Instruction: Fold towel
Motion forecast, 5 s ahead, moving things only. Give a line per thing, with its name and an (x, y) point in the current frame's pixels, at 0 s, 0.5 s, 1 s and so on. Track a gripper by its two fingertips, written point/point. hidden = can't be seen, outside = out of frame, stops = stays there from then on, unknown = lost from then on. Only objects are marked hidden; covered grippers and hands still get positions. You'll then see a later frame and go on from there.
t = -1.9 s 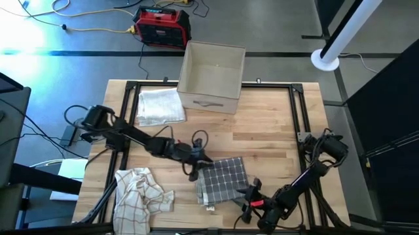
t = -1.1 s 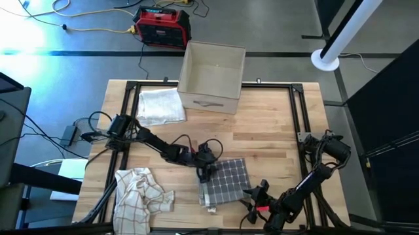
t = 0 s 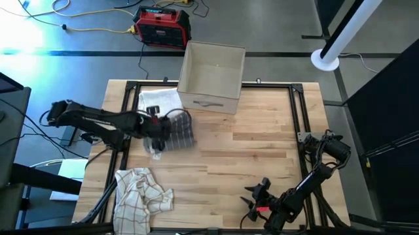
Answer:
gray checked towel: (170, 133) (161, 117) (159, 107) stops
white plaid towel: (139, 199) (139, 199) (139, 199) (139, 199) (139, 199) (139, 199) (139, 199) (139, 199) (147, 197) (193, 181) (214, 165)
left gripper: (156, 148)/(160, 147) (149, 128)/(152, 127) (151, 108)/(155, 107) (153, 113)/(158, 110) (155, 118)/(161, 113) (154, 134)/(161, 128) (138, 186)/(152, 183) (133, 198)/(146, 196) (145, 193)/(149, 192) (188, 165)/(190, 162) (208, 142)/(209, 139)
right gripper: (240, 197)/(244, 188) (242, 198)/(246, 189) (244, 196)/(248, 187) (242, 195)/(247, 186) (241, 194)/(245, 185) (238, 193)/(242, 184) (231, 190)/(235, 179) (229, 184)/(232, 174) (230, 188)/(234, 177) (231, 190)/(237, 180) (234, 190)/(239, 180)

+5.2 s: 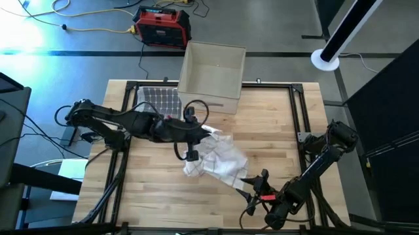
white plaid towel: (217, 159) (215, 161) (214, 162) (214, 162) (226, 173) (238, 185) (237, 184) (235, 184) (233, 183) (231, 180) (232, 179)
left gripper: (209, 135)/(211, 132) (202, 151)/(204, 144) (207, 152)/(209, 142) (212, 153)/(214, 140) (203, 155)/(205, 141) (196, 158)/(197, 145) (206, 175)/(207, 164) (200, 173)/(201, 168) (201, 178)/(203, 169) (197, 172)/(199, 161) (181, 142)/(181, 138)
right gripper: (236, 189)/(240, 179) (233, 182)/(238, 172) (226, 169)/(231, 159) (218, 156)/(224, 146) (240, 174)/(246, 164) (263, 195)/(269, 186) (257, 191)/(263, 182) (256, 189)/(262, 181) (255, 188)/(261, 180) (255, 186)/(260, 180) (257, 178)/(260, 174)

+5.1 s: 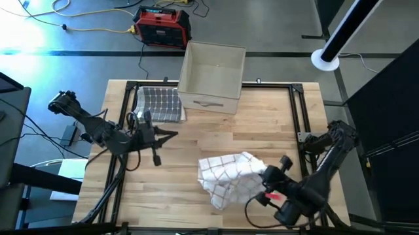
white plaid towel: (232, 179) (237, 170) (233, 172) (230, 175) (230, 175) (230, 175) (231, 177) (232, 178) (239, 183) stops
left gripper: (177, 134)/(177, 133) (185, 148)/(186, 146) (186, 150)/(187, 148) (187, 152)/(187, 150) (188, 157)/(189, 155) (192, 161)/(193, 159) (194, 162)/(195, 160) (195, 162)/(196, 161) (198, 164)/(199, 162) (207, 169)/(211, 163) (212, 173)/(219, 164)
right gripper: (258, 176)/(260, 173) (252, 140)/(254, 137) (231, 137)/(235, 131) (221, 137)/(225, 126) (237, 178)/(242, 168) (243, 185)/(247, 180) (250, 190)/(253, 186) (259, 198)/(261, 194) (271, 201)/(273, 196) stops

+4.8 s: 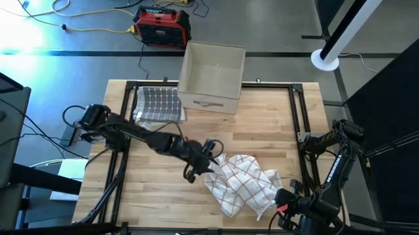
white plaid towel: (241, 185) (241, 185) (241, 185) (242, 185) (247, 188) (250, 188) (250, 188) (249, 188) (247, 188) stops
left gripper: (213, 172)/(219, 164) (209, 174)/(220, 163) (205, 178)/(221, 165) (201, 189)/(219, 174) (202, 193)/(217, 180) (209, 187)/(214, 183) (210, 187)/(213, 184) (209, 189)/(212, 186) (207, 194)/(209, 190) (205, 198)/(207, 195) (201, 201)/(207, 195)
right gripper: (272, 203)/(274, 198) (271, 203)/(274, 198) (270, 203)/(273, 198) (271, 202)/(274, 197) (274, 197)/(279, 190) (266, 205)/(273, 196) (260, 216)/(266, 208) (260, 212)/(266, 205) (267, 201)/(271, 196) (273, 190)/(276, 187) (275, 186)/(278, 183)

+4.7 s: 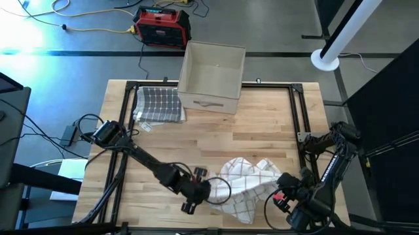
white plaid towel: (244, 189) (244, 189) (244, 189) (244, 189) (240, 184) (229, 169) (221, 158) (223, 167) (225, 173) (227, 176) (230, 180)
left gripper: (204, 200)/(206, 196) (199, 202)/(208, 194) (194, 203)/(210, 191) (190, 205)/(212, 189) (189, 197)/(207, 176) (180, 162)/(190, 144) (170, 123)/(172, 119) (184, 158)/(186, 155) (203, 193)/(206, 185) stops
right gripper: (276, 186)/(278, 183) (275, 186)/(278, 183) (275, 186)/(278, 183) (275, 187)/(278, 183) (273, 184)/(275, 181) (269, 171)/(271, 168) (270, 154)/(272, 152) (263, 181)/(265, 178) (256, 201)/(258, 198) (265, 209)/(267, 206) (275, 218)/(277, 215)

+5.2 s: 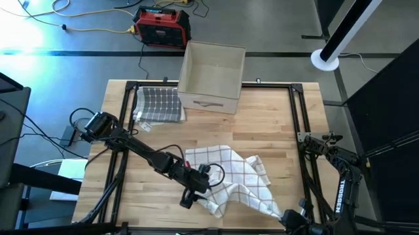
white plaid towel: (231, 181) (230, 181) (228, 182) (228, 182) (228, 182) (228, 182) (227, 180) (224, 169) (218, 157) (210, 136) (213, 152)
left gripper: (205, 199)/(211, 188) (203, 207)/(208, 198) (196, 214)/(200, 208) (191, 225)/(201, 211) (194, 231)/(204, 218) (199, 228)/(206, 219) (197, 215)/(200, 211) (179, 176)/(181, 173) (156, 123)/(157, 120) (140, 106)/(140, 103) (126, 140)/(126, 136)
right gripper: (278, 221)/(280, 218) (272, 217)/(274, 214) (271, 217)/(273, 214) (271, 216)/(273, 213) (270, 216)/(272, 213) (269, 217)/(271, 214) (265, 215)/(267, 212) (264, 187)/(266, 184) (281, 139)/(282, 136) (283, 127)/(284, 124) (303, 162)/(304, 158)

